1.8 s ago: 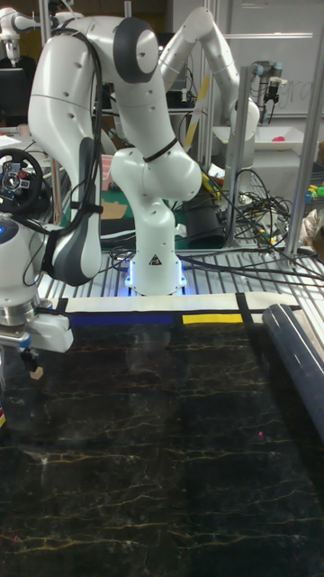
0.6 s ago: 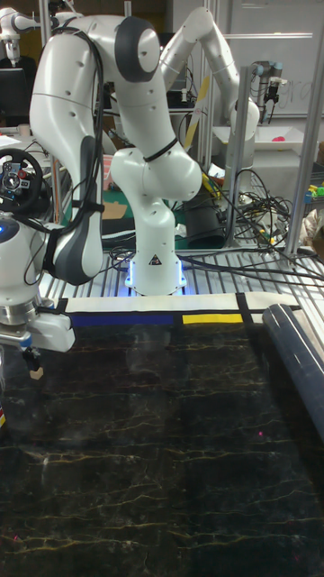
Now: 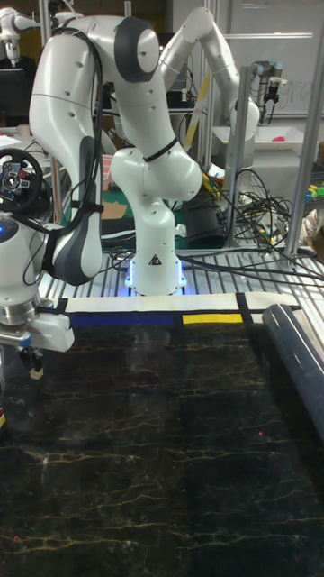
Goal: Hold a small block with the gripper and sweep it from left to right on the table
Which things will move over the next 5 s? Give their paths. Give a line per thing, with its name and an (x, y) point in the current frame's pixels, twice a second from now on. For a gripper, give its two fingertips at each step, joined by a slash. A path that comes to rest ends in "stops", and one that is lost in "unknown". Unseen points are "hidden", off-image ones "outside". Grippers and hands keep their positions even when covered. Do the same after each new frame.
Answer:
robot gripper: (29, 369)/(39, 371) (20, 367)/(48, 373) (14, 366)/(54, 374) (14, 367)/(53, 375) (14, 368)/(53, 375) (14, 369)/(53, 376) stops

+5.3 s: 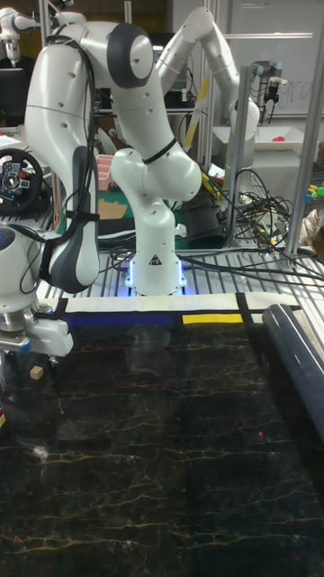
small wooden block: (36, 373) (35, 373) (34, 373) (34, 373) (35, 372) (36, 372) (36, 373) (38, 373) (42, 372) (46, 371) (49, 370)
robot gripper: (15, 371)/(54, 379) (20, 372)/(48, 378) (24, 373)/(43, 377) (28, 373)/(40, 376) (29, 372)/(42, 375) (29, 372)/(42, 375) (30, 373)/(43, 376) (32, 373)/(45, 376) (36, 372)/(49, 375) (40, 372)/(53, 374) (43, 370)/(55, 373)

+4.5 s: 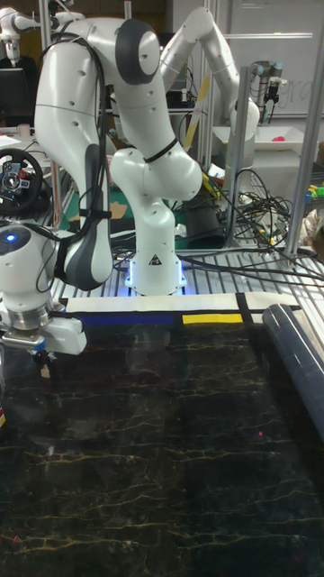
small wooden block: (46, 371) (49, 370) (51, 369) (52, 368) (53, 368) stops
robot gripper: (40, 372)/(53, 374) (43, 370)/(55, 373) (45, 369)/(58, 372) (46, 369)/(59, 371) (47, 368)/(59, 371) (47, 368)/(60, 371) stops

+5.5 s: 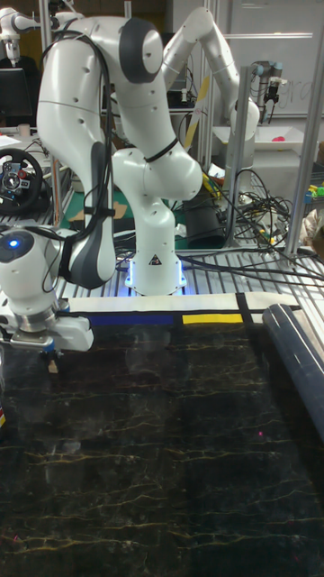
small wooden block: (54, 366) (57, 366) (59, 366) (58, 368) (55, 369) (55, 370) (61, 368) stops
robot gripper: (48, 367)/(60, 369) (51, 367)/(63, 368) (52, 367)/(65, 369) (52, 369)/(65, 370) (49, 370)/(62, 372) (49, 371)/(62, 372) (55, 369)/(68, 371) stops

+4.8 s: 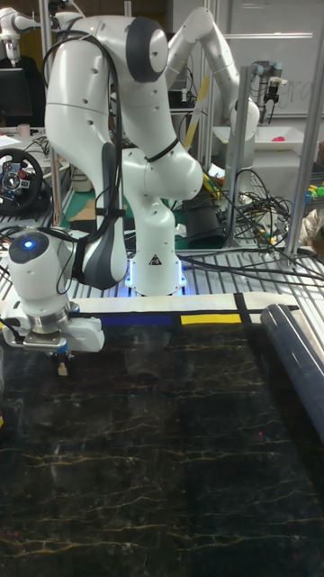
small wooden block: (63, 369) (63, 369) (69, 369) (78, 369) (88, 368) (85, 369) (84, 369) (82, 370) (81, 370) (83, 369) (85, 368)
robot gripper: (56, 370)/(70, 371) (56, 370)/(70, 371) (62, 370)/(75, 371) (71, 370)/(85, 371) (81, 369)/(94, 370) (79, 370)/(92, 371) (77, 370)/(90, 371) (76, 371)/(89, 372) (74, 371)/(88, 372) (76, 370)/(89, 371) (79, 368)/(92, 370)

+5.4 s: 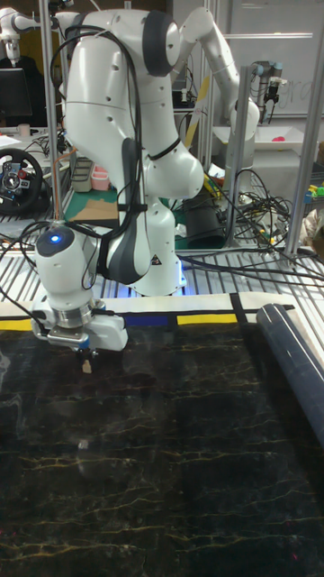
small wooden block: (87, 367) (89, 365) (93, 364) (100, 364) (106, 363) (110, 363) (108, 364) (106, 364) (107, 365) (110, 365) (113, 365)
robot gripper: (81, 367)/(94, 369) (83, 366)/(96, 368) (87, 365)/(100, 367) (94, 364)/(106, 366) (100, 364)/(113, 365) (103, 364)/(116, 365) (101, 365)/(114, 366) (99, 365)/(113, 366) (101, 366)/(114, 367) (104, 366)/(117, 367) (107, 366)/(120, 367)

